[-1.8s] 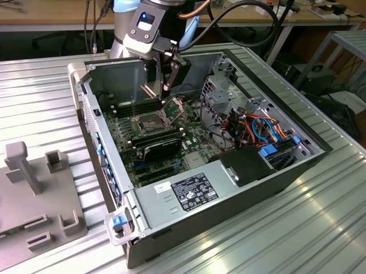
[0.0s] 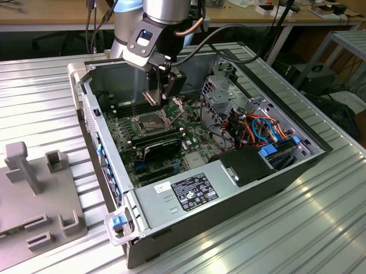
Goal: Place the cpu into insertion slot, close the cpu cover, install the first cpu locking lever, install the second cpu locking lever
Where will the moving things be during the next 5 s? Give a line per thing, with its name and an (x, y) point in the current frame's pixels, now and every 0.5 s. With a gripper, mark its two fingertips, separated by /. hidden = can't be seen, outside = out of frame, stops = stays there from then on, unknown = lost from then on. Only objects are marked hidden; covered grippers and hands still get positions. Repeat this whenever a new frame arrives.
square silver CPU chip: (155, 96) (154, 97) (153, 97) (153, 97) (152, 98) (152, 99) (152, 101) (152, 103) (151, 105) (150, 106) (149, 108)
gripper: (163, 103)/(153, 91) (163, 104)/(153, 91) (163, 104)/(153, 91) (162, 105)/(153, 92) (160, 105)/(151, 92) (159, 104)/(151, 92) (160, 107)/(152, 95) (158, 109)/(151, 97) (157, 111)/(150, 99) (156, 113)/(148, 102) (154, 114)/(147, 102)

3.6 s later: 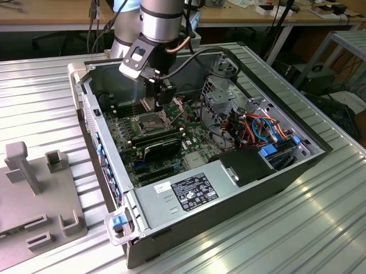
square silver CPU chip: (152, 103) (150, 105) (149, 107) (148, 108) (148, 109) (148, 111) (149, 113) (150, 116) stops
gripper: (158, 109)/(150, 97) (157, 111)/(149, 99) (155, 113)/(148, 102) (154, 114)/(147, 103) (154, 115)/(147, 103) (153, 116)/(147, 105) (155, 119)/(148, 107) (155, 121)/(149, 110) stops

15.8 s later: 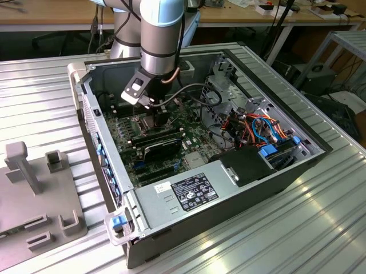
gripper: (157, 127)/(152, 115) (157, 127)/(152, 115) (157, 127)/(152, 115) (157, 128)/(153, 115) (158, 128)/(152, 114) (158, 127)/(152, 113) (158, 126)/(152, 112) (158, 125)/(153, 111) (158, 124)/(153, 111) (155, 121)/(153, 115) (154, 118)/(154, 118)

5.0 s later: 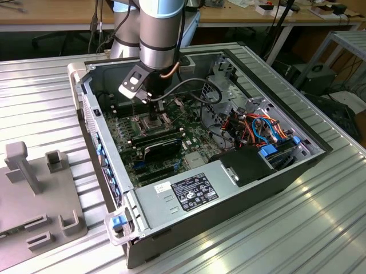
gripper: (154, 118)/(154, 118) (154, 118)/(153, 118) (153, 118)/(153, 118) (153, 118)/(153, 118) (154, 116)/(154, 116) (154, 114)/(154, 114) (154, 113)/(154, 113) (154, 113)/(154, 113) (154, 113)/(154, 113) (155, 111)/(154, 111) (155, 109)/(155, 109)

